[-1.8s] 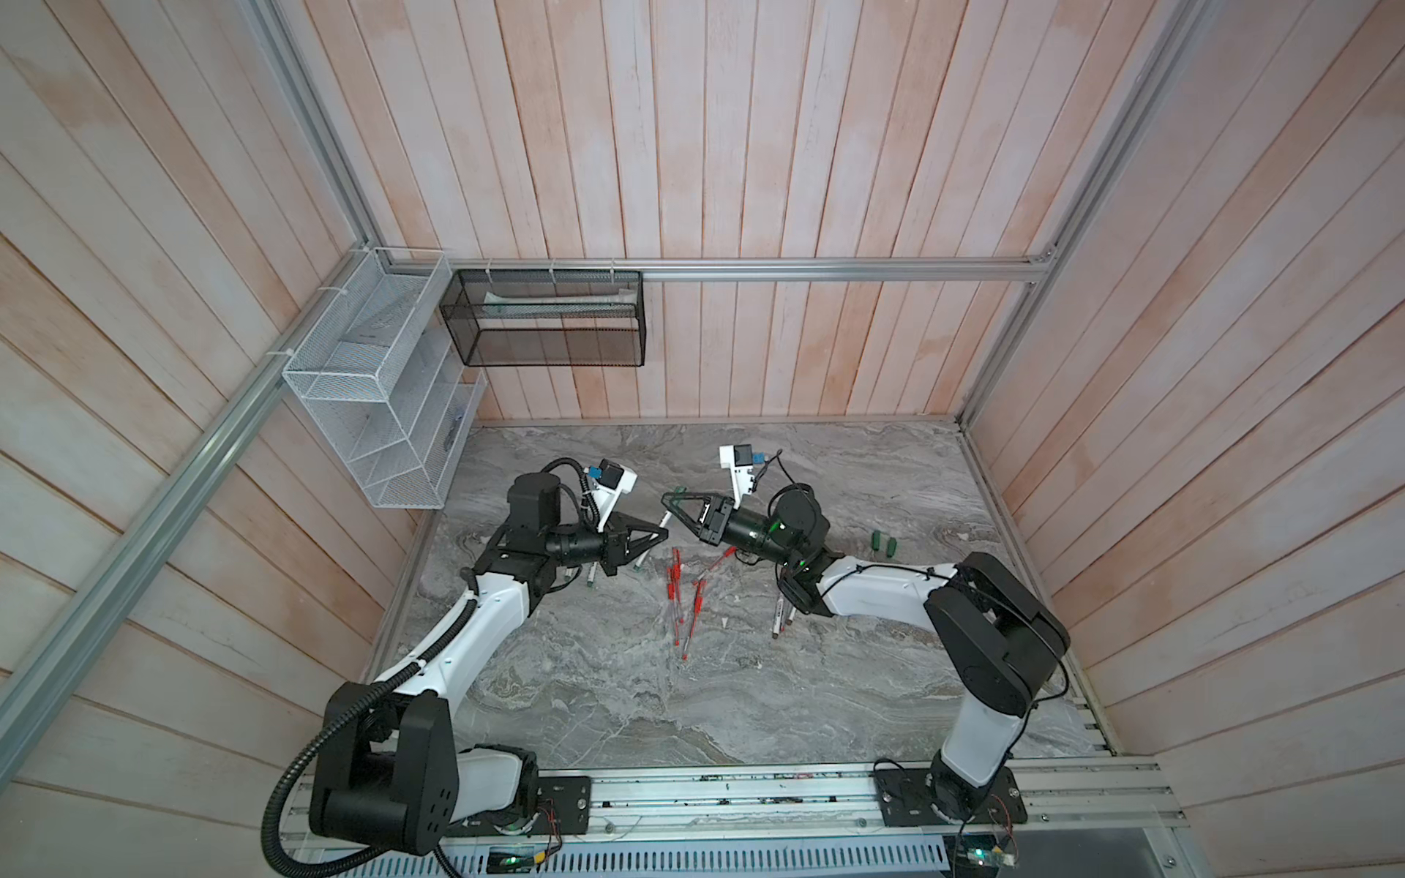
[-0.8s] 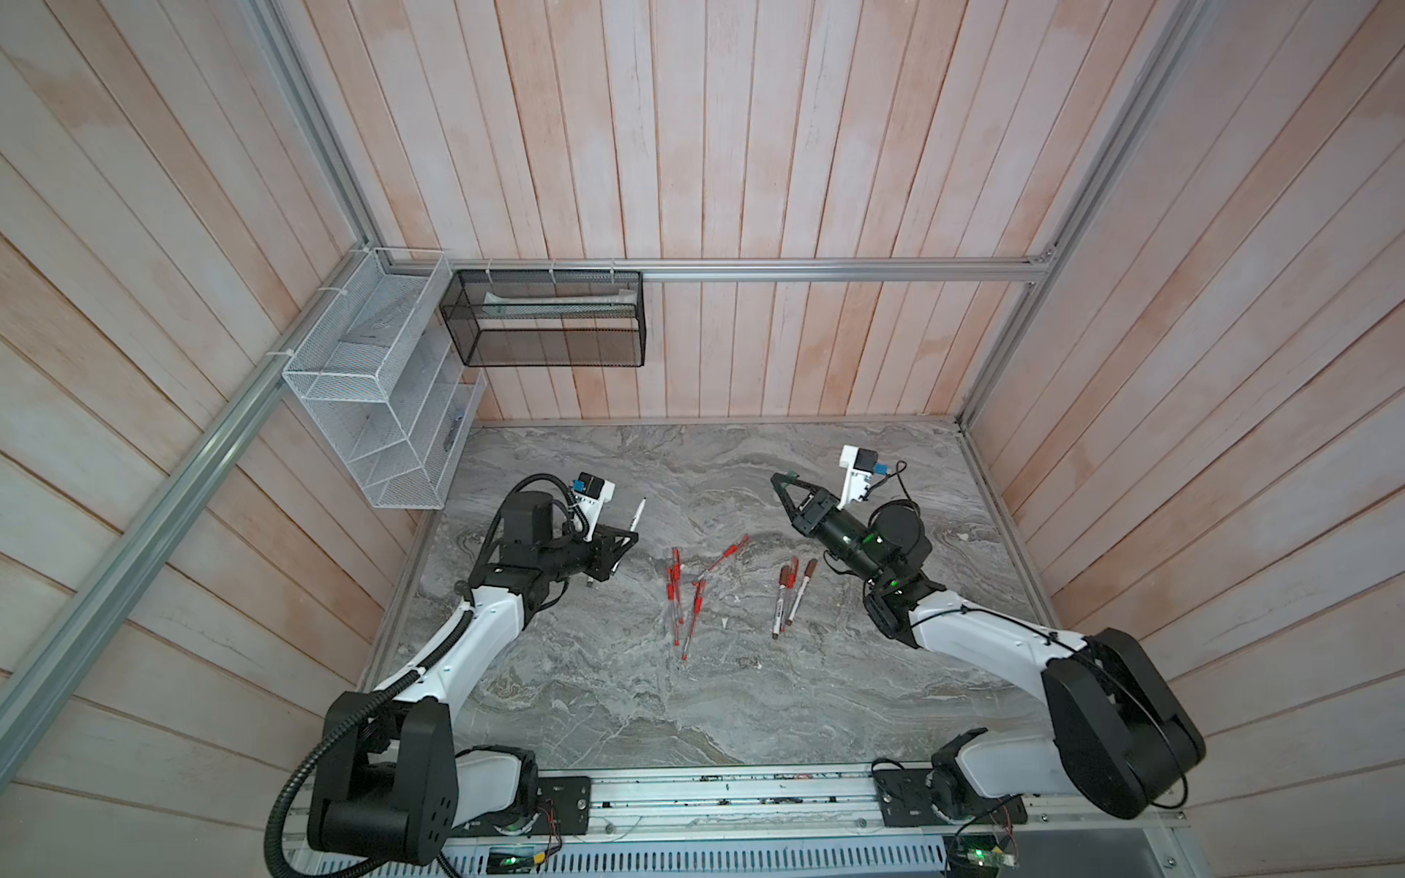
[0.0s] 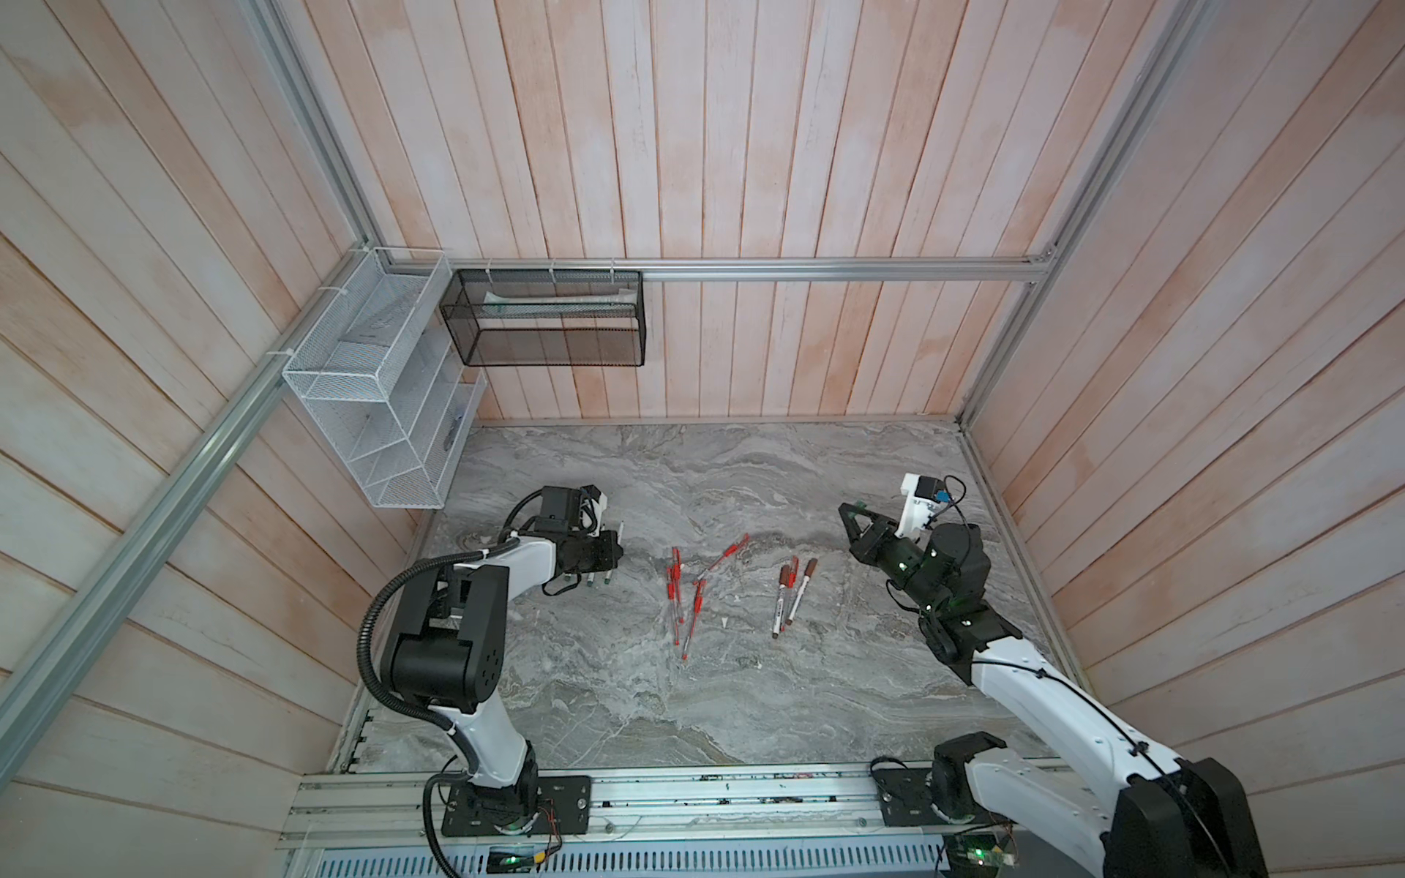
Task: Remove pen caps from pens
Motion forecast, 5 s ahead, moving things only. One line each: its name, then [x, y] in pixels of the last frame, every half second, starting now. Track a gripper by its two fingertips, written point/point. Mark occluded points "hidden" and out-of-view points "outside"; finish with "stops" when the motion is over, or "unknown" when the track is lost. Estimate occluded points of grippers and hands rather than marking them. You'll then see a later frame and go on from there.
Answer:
green marker cap: [843, 511] hidden hidden hidden hidden hidden [858, 536] hidden hidden hidden hidden
white marker with brown end: [797, 597] [797, 597] [797, 597] [797, 597] [797, 597] [797, 597] [797, 597] [797, 597] [800, 596] [813, 588] [818, 558]
robot's left gripper: [617, 553]/[621, 553] [610, 552]/[618, 551] [609, 535]/[629, 533] [555, 503]/[599, 506] [530, 500]/[578, 502] [531, 499]/[578, 502] [528, 499]/[575, 501] [527, 500]/[574, 501] [526, 500]/[573, 500] [526, 499]/[573, 499] [550, 496]/[589, 498]
robot's right gripper: [843, 506]/[846, 508] [865, 513]/[868, 515] [881, 509]/[886, 511] [894, 521]/[899, 523] [869, 519]/[875, 520] [857, 536]/[862, 538] [854, 530]/[870, 534] [810, 554]/[823, 557] [800, 583]/[813, 585] [808, 586]/[813, 587] [819, 543]/[824, 544]

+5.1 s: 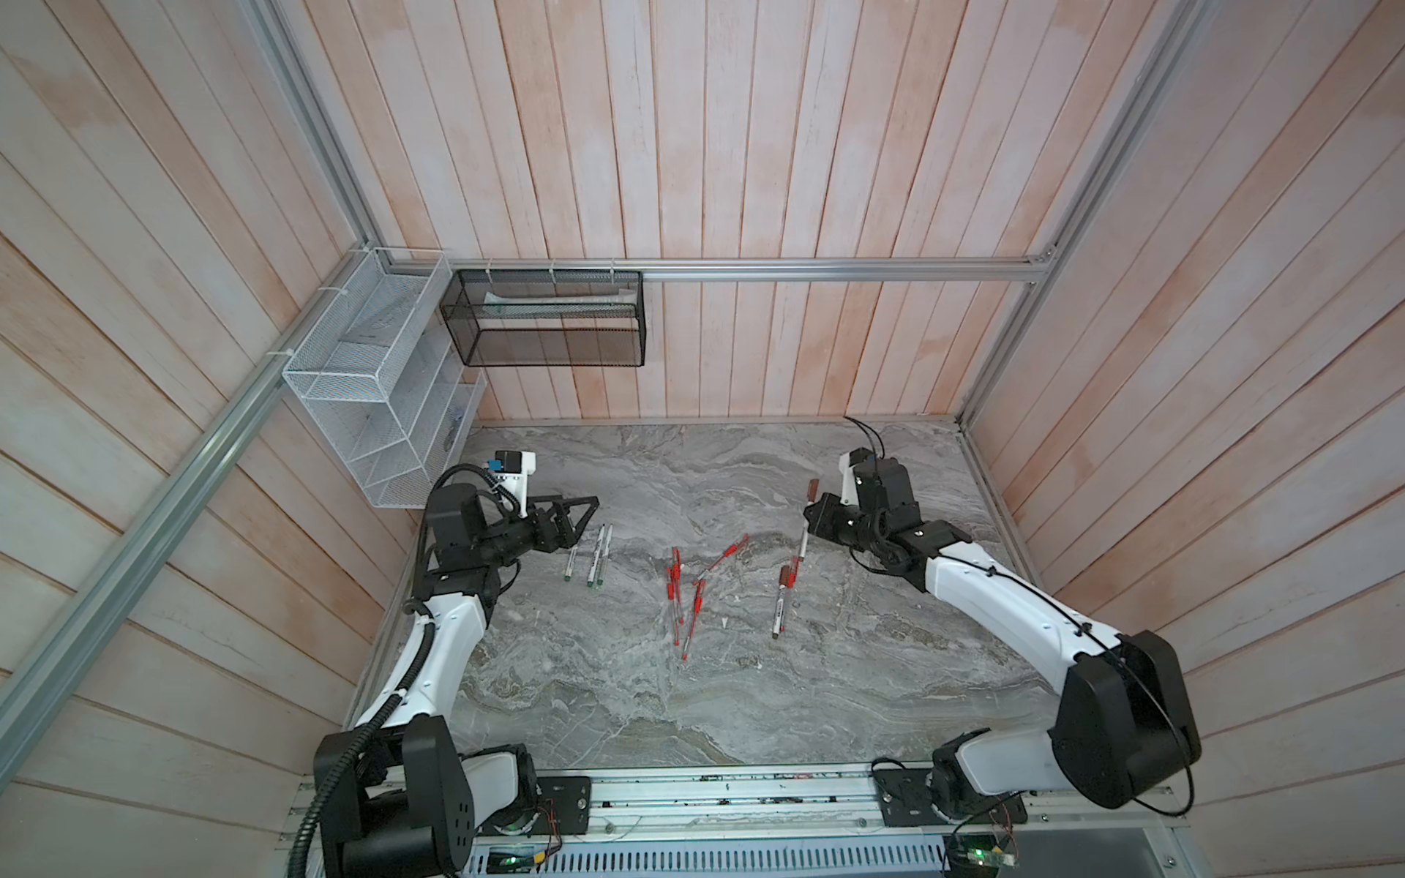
white marker with brown end: [806, 529] [752, 526] [698, 522] [670, 520] [674, 526] [680, 539] [684, 544] [688, 553] [647, 544] [624, 546] [621, 552]
brown marker cap: [812, 489] [758, 484] [703, 479] [674, 477] [679, 486] [688, 500] [695, 505] [759, 442] [806, 461] [825, 494] [835, 507]
robot's left gripper: [563, 498]/[596, 501] [634, 522]/[650, 532] [665, 533]/[675, 542] [670, 531]/[674, 534] [675, 539]/[677, 541] [686, 552]/[687, 554] [687, 555]/[688, 557] [701, 586]/[702, 588] [641, 548]/[645, 549] [622, 562]/[627, 561] [620, 567]/[625, 567]
robot's right gripper: [806, 512]/[810, 514] [734, 492]/[736, 494] [678, 506]/[680, 506] [666, 507]/[667, 507] [678, 501]/[684, 502] [691, 492]/[697, 492] [688, 495]/[690, 495] [771, 402]/[772, 402] [815, 448]/[818, 450] [824, 486]/[828, 487] [835, 496]/[838, 498]

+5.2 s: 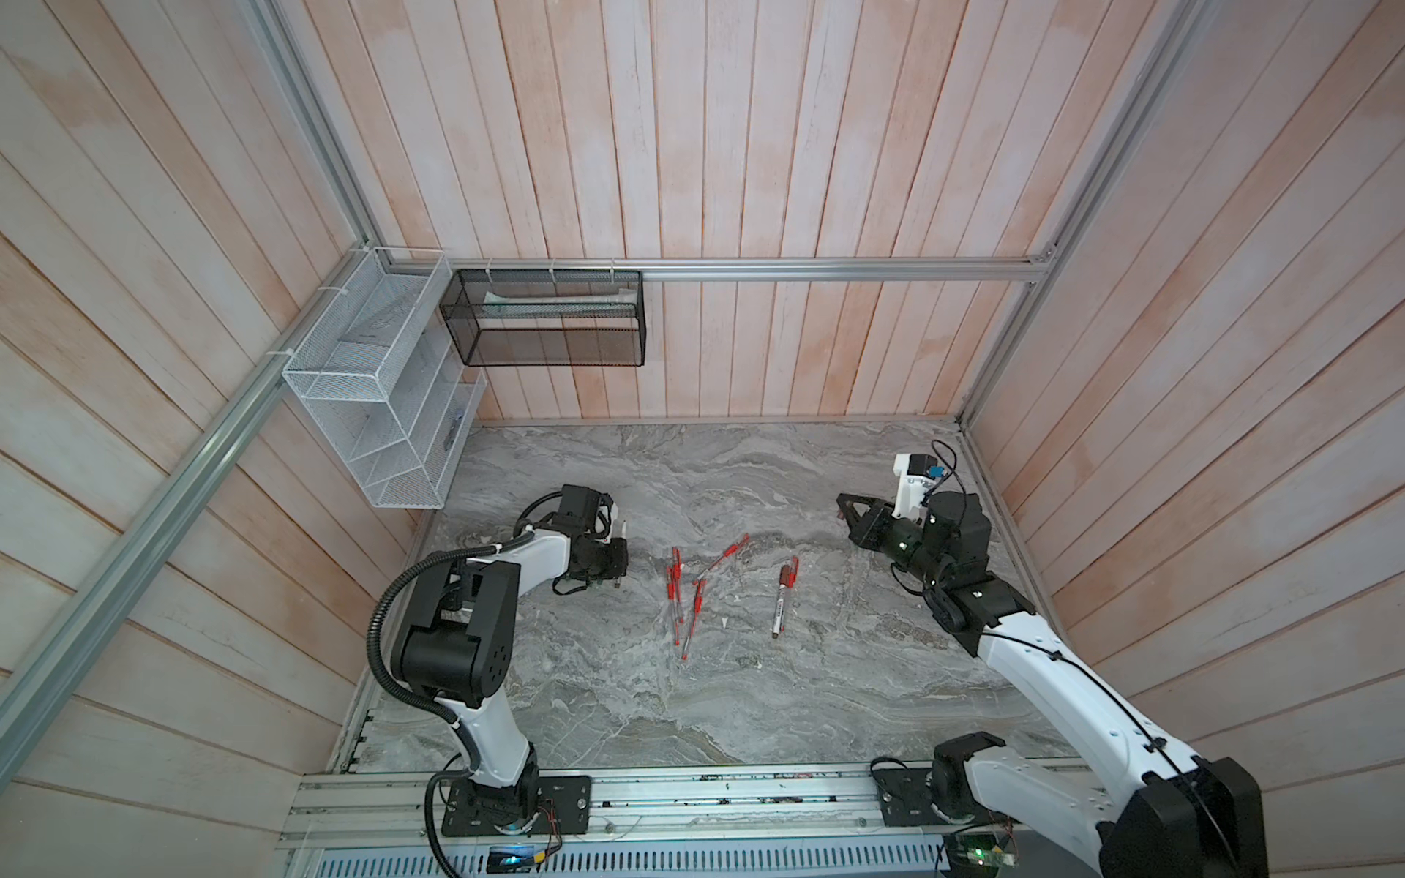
white marker with brown end: [621, 553] [623, 557] [648, 558] [659, 558] stops
robot's left gripper: [620, 567]/[625, 566] [618, 563]/[627, 562] [610, 542]/[630, 541] [556, 529]/[599, 531] [536, 525]/[585, 526] stops
robot's right gripper: [841, 497]/[845, 499] [847, 513]/[852, 514] [850, 517]/[855, 518] [838, 521]/[843, 522] [838, 523]/[843, 524] [840, 524]/[854, 527] [806, 533]/[819, 536] [772, 573]/[783, 575] [773, 585]/[784, 587] [773, 590]/[783, 592] [770, 584]/[774, 584]

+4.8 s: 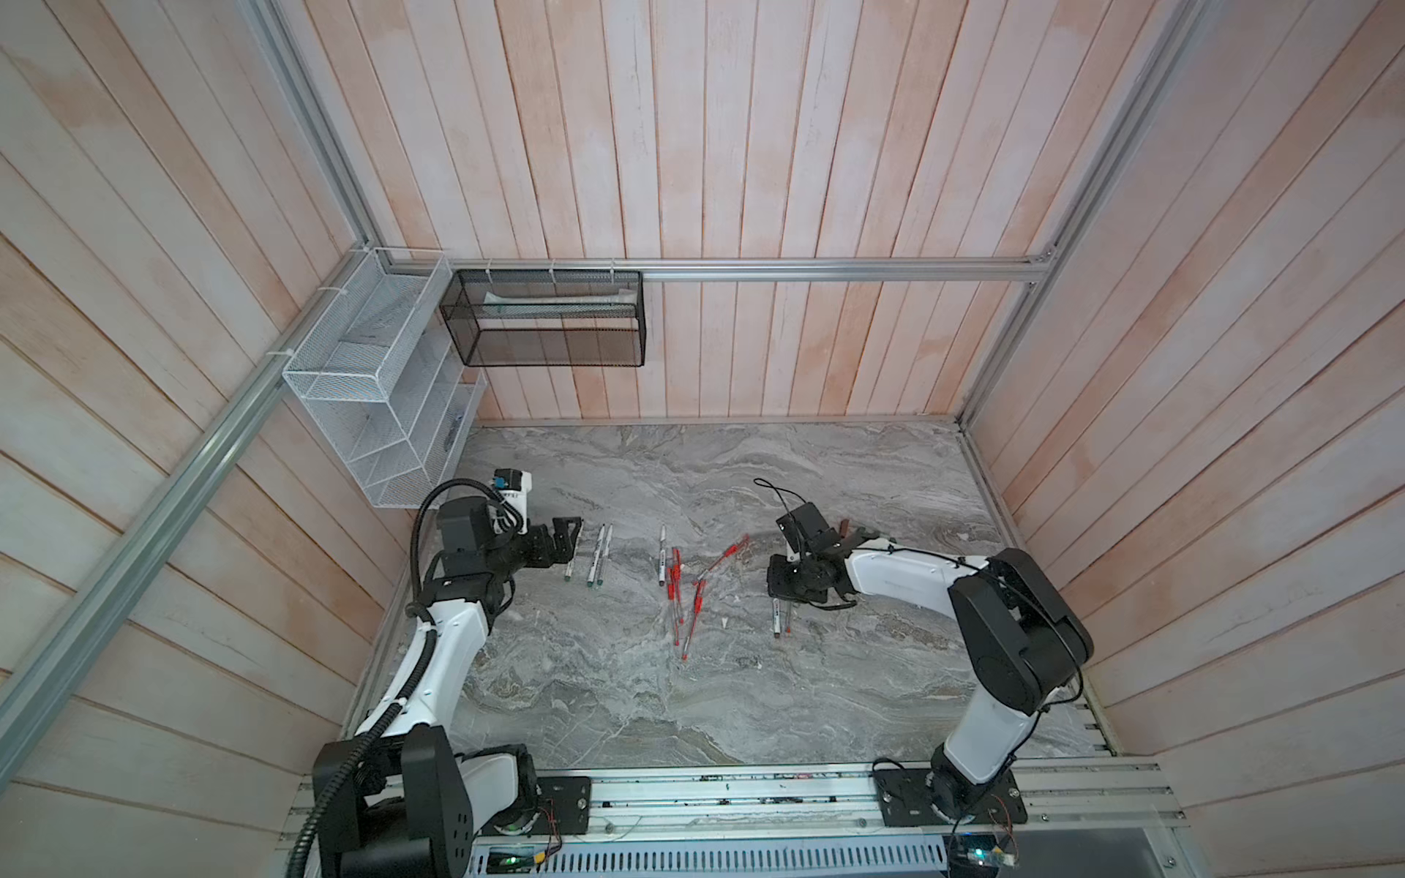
white marker with brown end: [777, 608] [772, 590] [742, 548] [710, 516] [690, 514] [684, 517] [688, 533] [690, 540] [693, 547] [668, 538] [641, 541]
brown marker cap: hidden hidden hidden [720, 474] [699, 473] [695, 476] [703, 492] [705, 500] [727, 475] [777, 446] [811, 496]
robot's left gripper: [531, 522]/[579, 522] [535, 513]/[582, 513] [606, 487]/[630, 492] [672, 517]/[685, 525] [689, 519]/[697, 523] [689, 518]/[690, 519] [699, 543]/[700, 544] [700, 546]/[701, 547] [703, 551]/[704, 552] [673, 543]/[675, 544] [643, 551]/[646, 551]
robot's right gripper: [772, 588]/[778, 590] [768, 576]/[773, 577] [750, 504]/[753, 505] [710, 491]/[712, 493] [694, 492]/[695, 493] [689, 487]/[690, 489] [711, 472]/[716, 475] [697, 486]/[699, 487] [707, 468]/[709, 470] [770, 436]/[772, 439] [816, 484]/[820, 487]

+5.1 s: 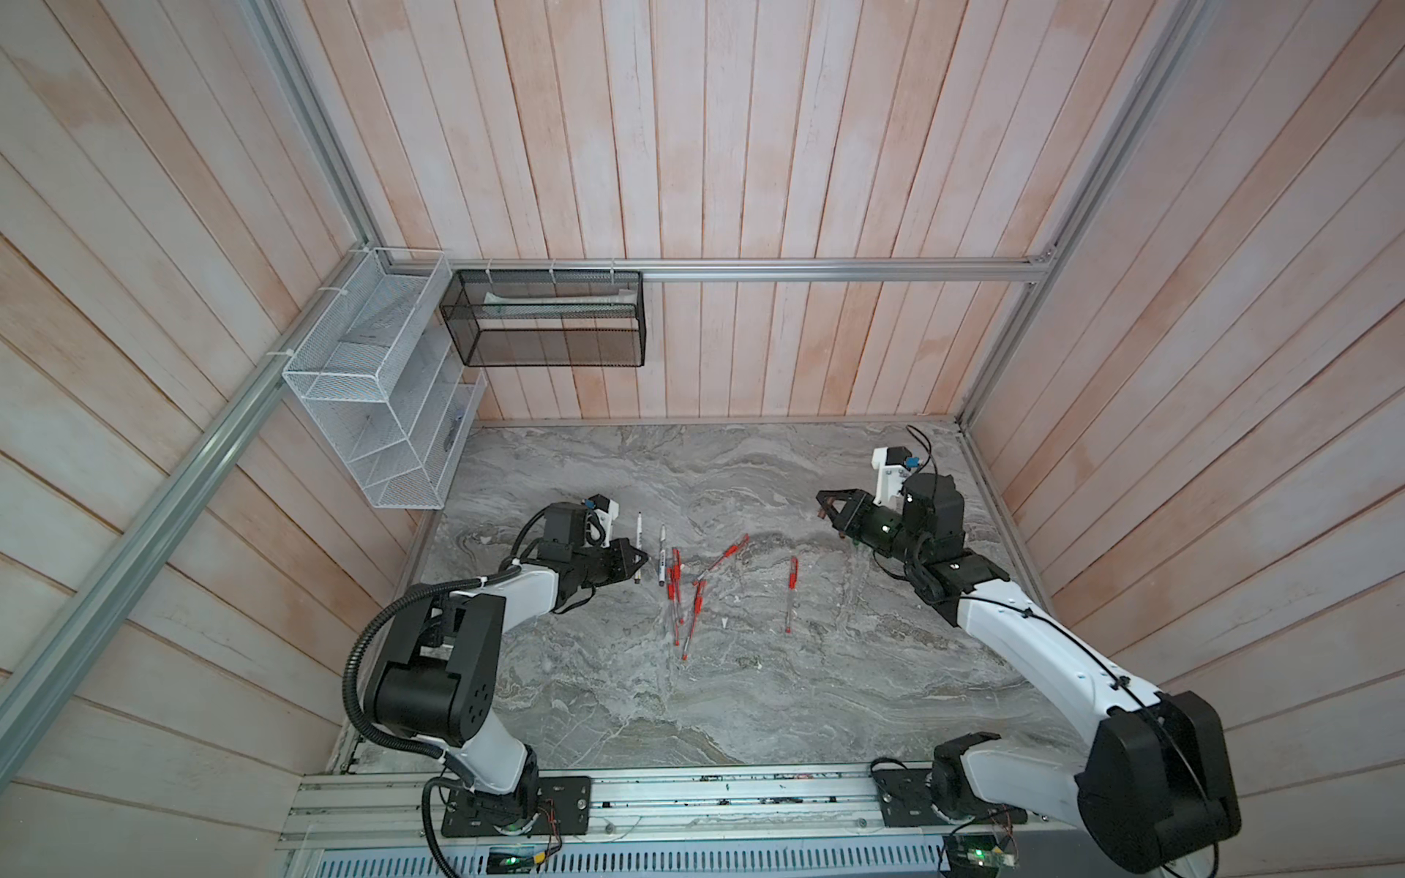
robot's left gripper: [642, 559]/[646, 558] [651, 564]/[654, 563] [647, 563]/[654, 560] [639, 558]/[651, 554] [617, 516]/[645, 519] [575, 487]/[624, 497] [562, 476]/[611, 483] [560, 479]/[607, 486] stops
robot's right gripper: [820, 494]/[823, 496] [832, 500]/[836, 502] [841, 503]/[845, 505] [845, 507]/[850, 509] [839, 506]/[844, 508] [828, 519]/[832, 521] [826, 518]/[833, 521] [831, 503]/[844, 508] [796, 557]/[808, 561] [788, 580]/[798, 583] [790, 579]/[793, 580]

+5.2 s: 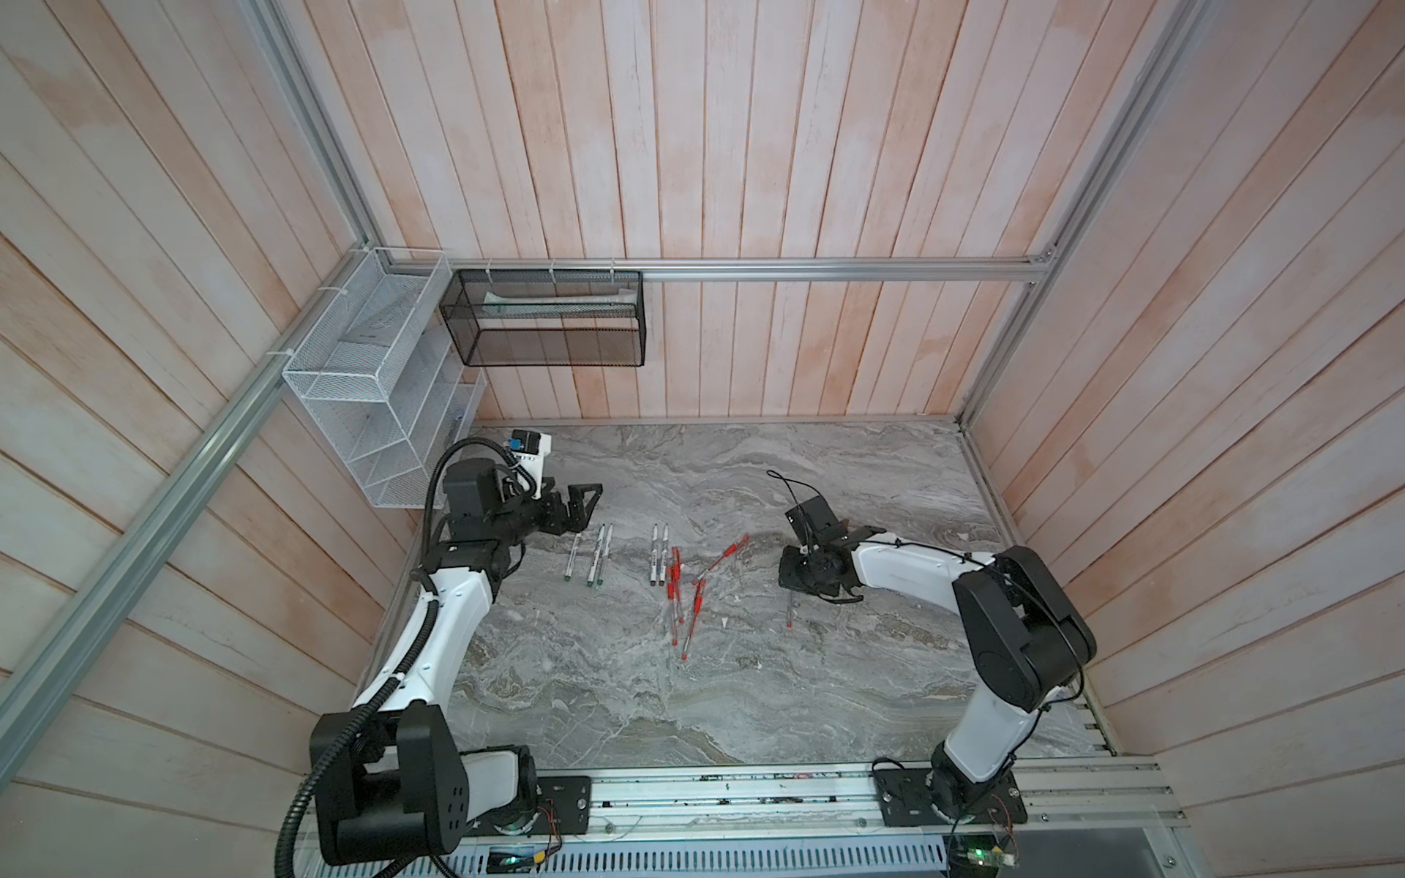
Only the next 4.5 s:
red gel pen: [790, 593] [759, 530] [718, 506] [691, 505] [672, 505] [670, 516] [670, 522] [665, 522] [665, 522] [651, 564]
clear red pen cap: hidden [768, 493] [728, 466] [697, 463] [678, 463] [683, 476] [692, 485] [685, 487] [689, 489] [754, 477]
robot's left gripper: [555, 481]/[600, 489] [583, 487]/[619, 496] [654, 513]/[678, 525] [668, 514]/[683, 518] [677, 514]/[680, 515] [676, 521]/[678, 522] [675, 525]/[678, 527] [670, 523]/[673, 525] [670, 525]/[674, 527] [662, 582]/[665, 585]
robot's right gripper: [790, 578]/[794, 580] [761, 510]/[763, 512] [720, 489]/[722, 490] [684, 496]/[686, 497] [670, 495]/[672, 495] [685, 485]/[692, 488] [690, 474]/[699, 480] [680, 481]/[689, 487] [684, 484]/[687, 486] [773, 421]/[775, 424]

